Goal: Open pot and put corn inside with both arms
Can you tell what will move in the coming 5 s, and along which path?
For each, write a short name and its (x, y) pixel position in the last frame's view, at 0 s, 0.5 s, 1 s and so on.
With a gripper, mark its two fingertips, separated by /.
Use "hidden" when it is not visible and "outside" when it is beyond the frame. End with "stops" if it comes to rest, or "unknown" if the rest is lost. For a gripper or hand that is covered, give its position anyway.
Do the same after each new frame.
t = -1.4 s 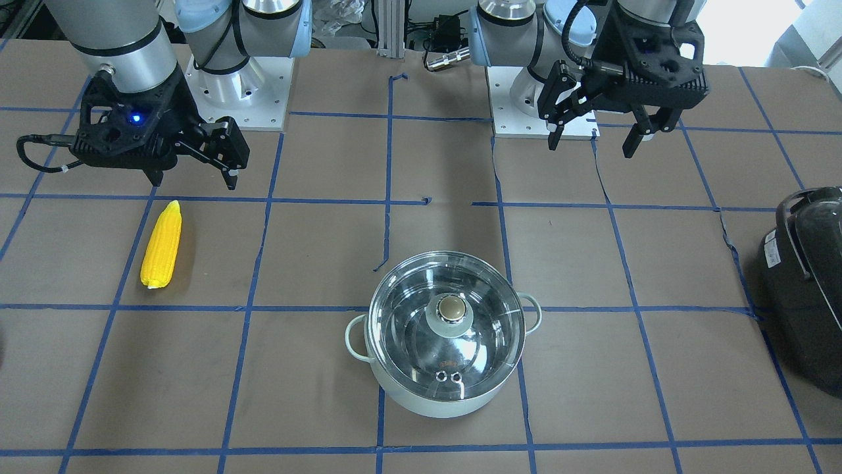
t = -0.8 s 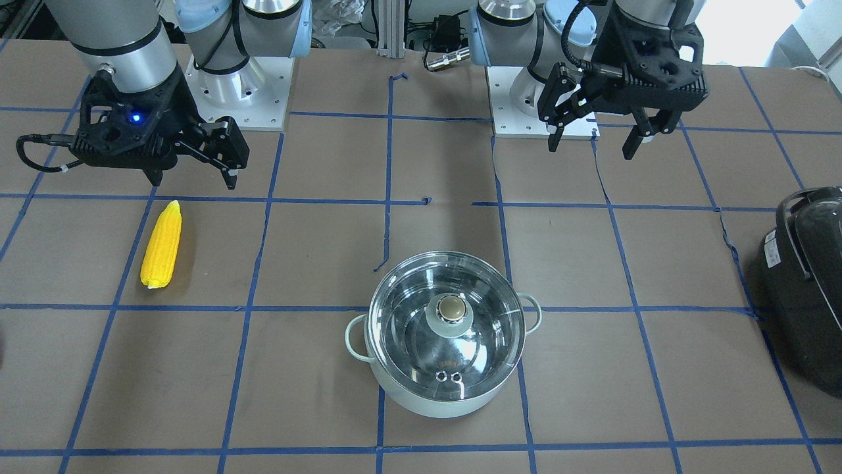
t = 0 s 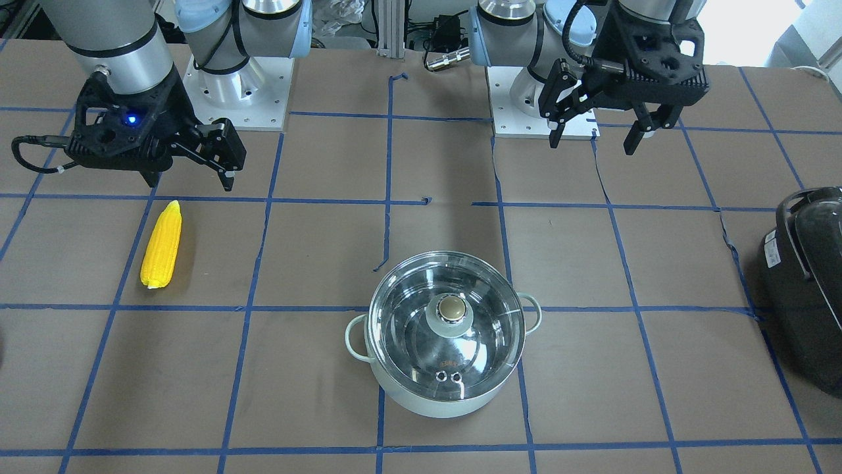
yellow corn cob: (162, 245) (162, 245) (162, 245) (162, 245) (162, 245) (162, 245) (162, 245) (164, 246) (181, 257) (199, 267) (223, 278)
glass pot lid: (446, 324) (446, 324) (446, 324) (446, 324) (446, 324) (446, 324) (446, 324) (454, 322) (515, 307) (575, 292) (631, 279)
robot's left gripper: (624, 152)/(555, 145) (621, 153)/(553, 146) (609, 153)/(543, 146) (562, 224)/(496, 224) (486, 301)/(421, 303) (477, 307)/(418, 309) (476, 308)/(417, 309) (466, 311)/(423, 312) (462, 307)/(431, 307) (533, 273)/(501, 275) (655, 266)/(627, 269)
robot's right gripper: (229, 187)/(160, 183) (229, 187)/(161, 183) (230, 187)/(162, 183) (191, 202)/(128, 194) (162, 214)/(103, 212) (169, 217)/(118, 220) (183, 229)/(136, 233) (187, 235)/(143, 239) (171, 245)/(150, 247) (151, 260)/(127, 260) (235, 270)/(212, 269)

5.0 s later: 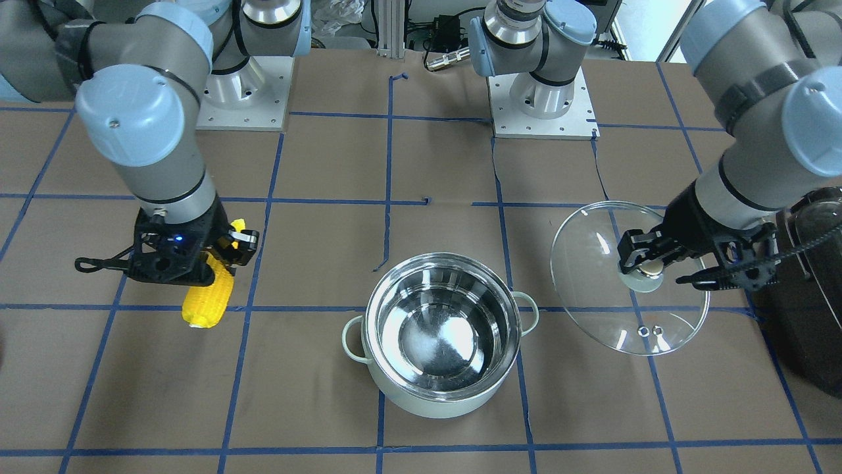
yellow corn cob: (214, 276) (302, 288) (390, 300) (434, 313) (440, 329) (438, 333) stops
glass pot lid: (630, 278) (637, 289) (643, 300) (643, 306) stops
robot's left gripper: (647, 265)/(618, 268) (676, 285)/(651, 286) (666, 298)/(643, 299) (659, 296)/(636, 297) (667, 296)/(634, 295) (715, 274)/(662, 274) (690, 179)/(623, 180) (640, 130)/(569, 125) (621, 139)/(552, 133) stops
robot's right gripper: (224, 271)/(201, 269) (342, 286)/(321, 285) (420, 294)/(400, 293) (450, 299)/(430, 300) (455, 301)/(427, 302) (464, 293)/(410, 296) (407, 284)/(344, 287) (263, 237)/(193, 238) (214, 195)/(145, 194) (212, 170)/(144, 170) (224, 163)/(156, 165)

